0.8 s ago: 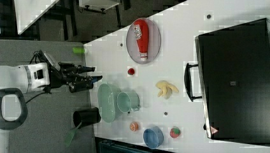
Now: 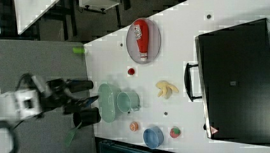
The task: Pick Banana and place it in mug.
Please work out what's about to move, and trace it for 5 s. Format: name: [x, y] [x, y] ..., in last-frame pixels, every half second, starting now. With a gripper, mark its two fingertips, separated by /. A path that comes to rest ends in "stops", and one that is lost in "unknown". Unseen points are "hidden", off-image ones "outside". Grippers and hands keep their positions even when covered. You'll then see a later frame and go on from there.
yellow peeled toy banana: [166, 88] [166, 88] [166, 88] [166, 88] [166, 85] [165, 85] [152, 87] [125, 86] [104, 92] [101, 93] [106, 91]
black robot gripper: [99, 97]/[89, 101] [141, 100]/[134, 102] [161, 97]/[154, 96] [172, 91]/[166, 89] [172, 90]/[168, 88] [171, 91]/[168, 89] [159, 94]/[156, 93] [132, 93]/[129, 93] [111, 100]/[108, 99] [107, 100]/[104, 100] [112, 98]/[109, 98]

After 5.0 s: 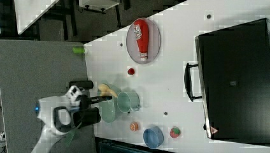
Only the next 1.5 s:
yellow peeled toy banana: [106, 91] [120, 98] [128, 101] [128, 101]
black robot gripper: [112, 98]/[110, 98] [122, 101]/[119, 101] [122, 101]/[117, 100] [110, 96]/[100, 93]

